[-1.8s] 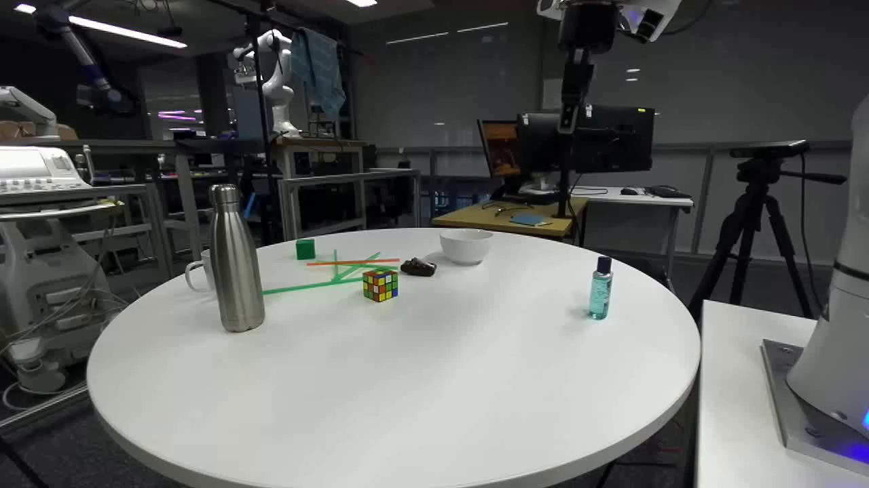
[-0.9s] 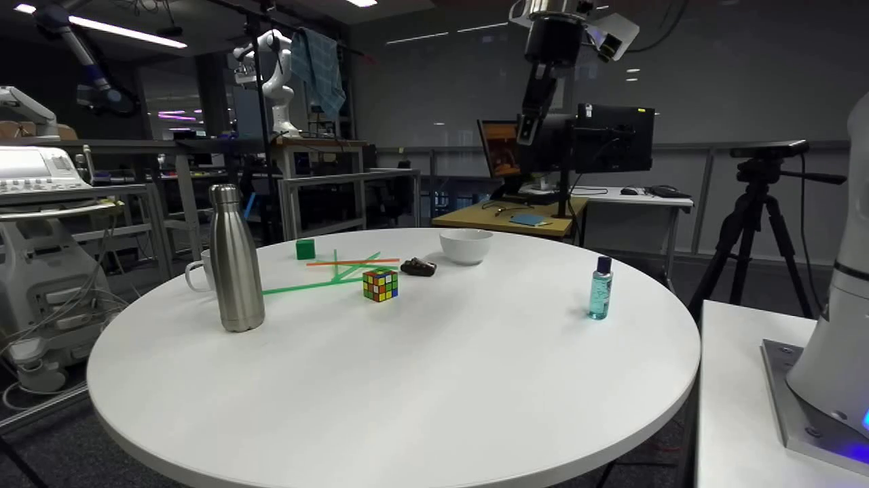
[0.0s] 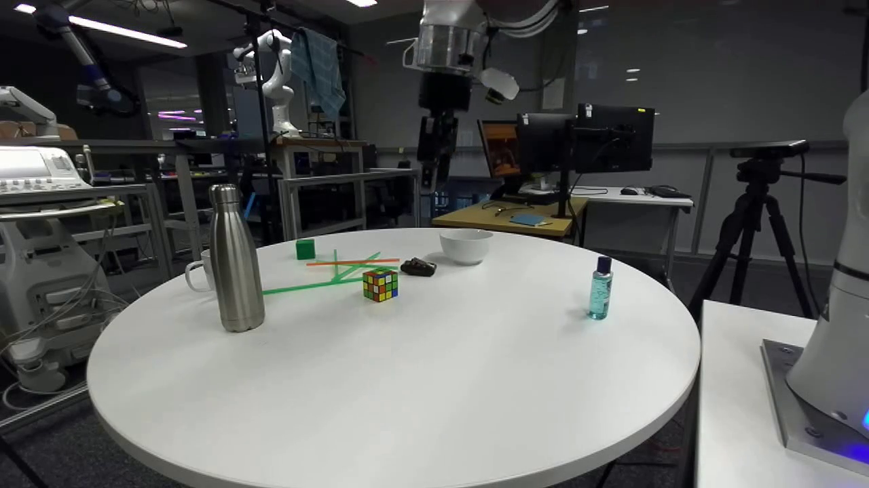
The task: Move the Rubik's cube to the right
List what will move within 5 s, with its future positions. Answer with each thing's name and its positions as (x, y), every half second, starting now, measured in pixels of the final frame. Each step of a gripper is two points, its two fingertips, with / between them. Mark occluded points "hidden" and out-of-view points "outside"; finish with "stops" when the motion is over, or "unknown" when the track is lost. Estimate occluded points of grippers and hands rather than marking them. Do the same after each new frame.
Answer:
gripper: (439, 181)/(427, 192) (404, 197)/(386, 212) (394, 187)/(373, 200) (395, 187)/(373, 200) (389, 222)/(361, 232) (387, 226)/(355, 233) (399, 238)/(366, 246) (402, 249)/(370, 258) (404, 261)/(371, 271) (410, 272)/(378, 283) (402, 265)/(370, 275)

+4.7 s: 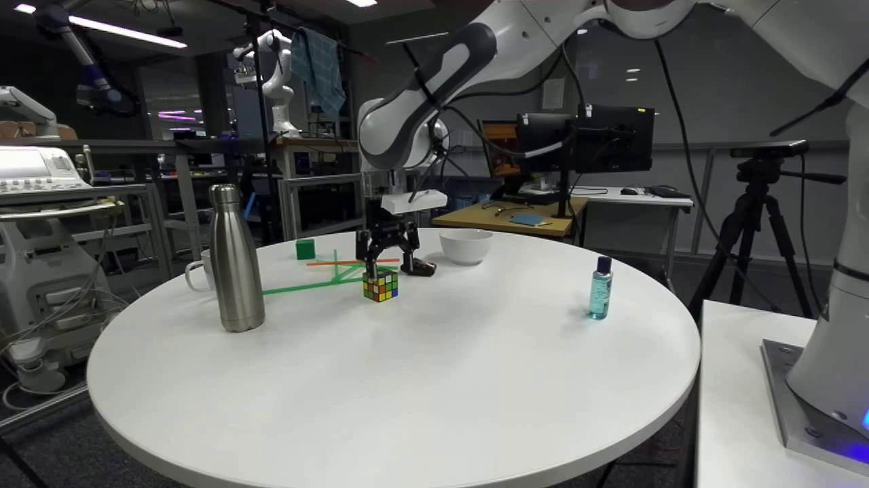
Rubik's cube: (380, 285) (380, 285) (380, 285) (380, 285) (380, 285) (379, 285) (375, 280) (367, 267) (377, 260) (412, 275) (451, 282)
gripper: (407, 270)/(375, 280) (400, 264)/(368, 273) (400, 264)/(368, 273) (396, 258)/(364, 266) (395, 264)/(362, 272) (395, 281)/(363, 291) (389, 290)/(369, 297) (379, 280)/(358, 286) (387, 265)/(365, 270) (423, 280)/(401, 287) (462, 287)/(439, 293)

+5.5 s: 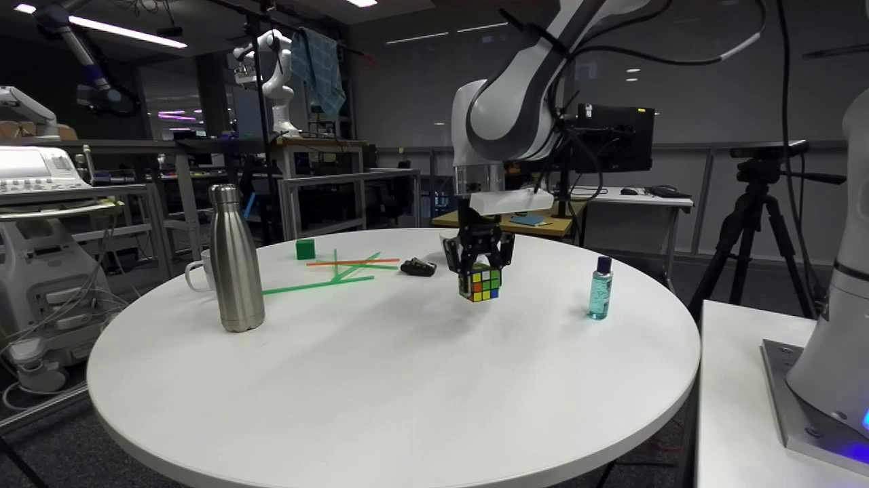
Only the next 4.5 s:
Rubik's cube: (479, 283) (493, 280) (497, 281) (498, 283) (500, 285) (499, 288) (498, 291) stops
gripper: (492, 290)/(467, 295) (507, 289)/(480, 291) (510, 288)/(481, 286) (509, 287)/(481, 282) (512, 295)/(485, 290) (513, 301)/(487, 296) (511, 298)/(480, 291) (513, 293)/(472, 285) (496, 263)/(454, 255) (487, 213)/(445, 204)

